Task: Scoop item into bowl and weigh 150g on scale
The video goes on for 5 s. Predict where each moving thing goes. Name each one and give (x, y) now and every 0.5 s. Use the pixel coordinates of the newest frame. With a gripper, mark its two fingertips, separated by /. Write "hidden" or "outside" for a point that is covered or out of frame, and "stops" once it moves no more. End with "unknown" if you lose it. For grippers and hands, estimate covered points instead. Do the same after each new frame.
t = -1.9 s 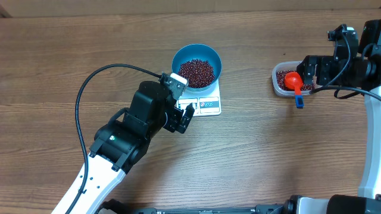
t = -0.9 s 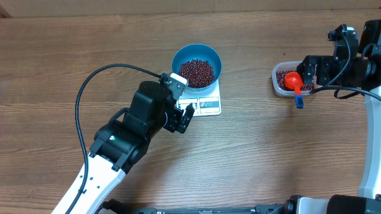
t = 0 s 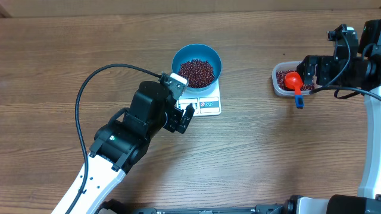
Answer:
robot's left gripper: (160, 90)/(190, 106) (160, 90)/(190, 106) (160, 90)/(190, 106) (160, 90)/(190, 106) (160, 90)/(190, 106) (149, 109)/(178, 126) (134, 102)/(165, 112) (118, 112)/(149, 120) (106, 124)/(138, 127) stops

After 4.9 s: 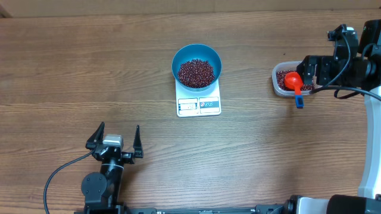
robot's right gripper: (299, 70)/(332, 70) (299, 70)/(332, 70) (301, 54)/(337, 48) (277, 100)/(311, 90) (268, 117)/(296, 114) (271, 120)/(301, 118) (272, 121)/(304, 117) stops

